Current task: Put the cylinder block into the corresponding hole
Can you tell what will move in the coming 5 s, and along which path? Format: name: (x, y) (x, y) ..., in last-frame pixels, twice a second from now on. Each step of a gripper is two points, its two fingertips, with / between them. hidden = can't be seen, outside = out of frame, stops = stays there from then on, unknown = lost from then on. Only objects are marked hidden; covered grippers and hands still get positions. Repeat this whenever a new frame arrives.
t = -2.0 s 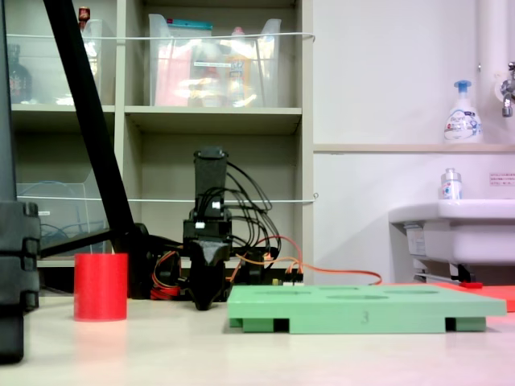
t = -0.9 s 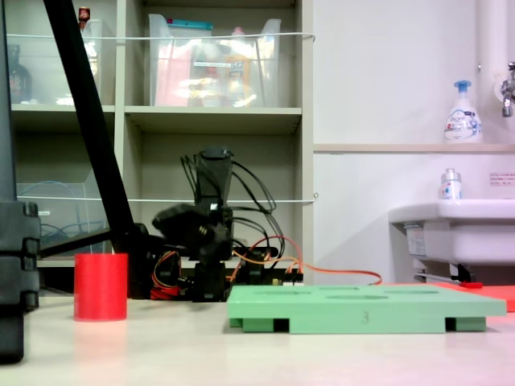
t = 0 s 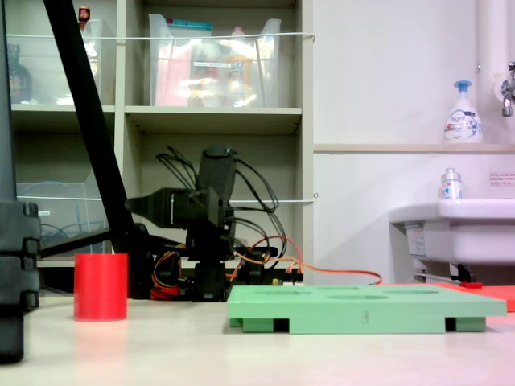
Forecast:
red cylinder block: (101, 287) (101, 287) (101, 287) (92, 287) (90, 287) (72, 286) (74, 282) (85, 272) (119, 221) (187, 181) (238, 177)
black robot gripper: (126, 204)/(126, 203) (173, 244)/(129, 236) (148, 279)/(114, 265) (113, 283)/(93, 271) (92, 283)/(81, 273) (77, 285)/(65, 279) (82, 281)/(63, 278) (94, 271)/(71, 269) (131, 218)/(87, 227) (213, 180)/(154, 187) (268, 180)/(211, 180)

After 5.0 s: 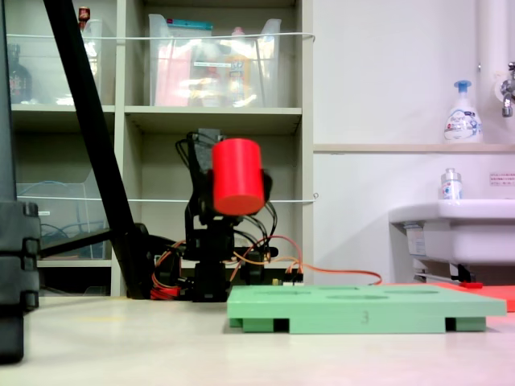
red cylinder block: (238, 177) (296, 182) (332, 207) (368, 233) (400, 254) (409, 258) (411, 261) (411, 261) (410, 261) (410, 261) (411, 270)
black robot gripper: (268, 180)/(211, 180) (327, 186)/(272, 182) (362, 211)/(312, 207) (396, 237)/(352, 232) (427, 258)/(389, 253) (436, 262)/(399, 258) (439, 265)/(402, 261) (439, 264)/(401, 262) (439, 263)/(401, 263) (439, 263)/(401, 263) (439, 263)/(396, 264)

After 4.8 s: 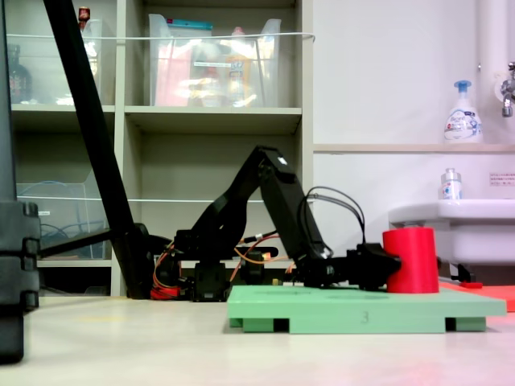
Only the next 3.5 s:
red cylinder block: (410, 261) (412, 283) (411, 287) stops
black robot gripper: (439, 263)/(401, 263) (439, 263)/(388, 266) (417, 262)/(360, 266) (371, 251)/(357, 252) (265, 205)/(263, 203) (170, 192)/(168, 185) (195, 292)/(194, 287) (200, 309)/(200, 306)

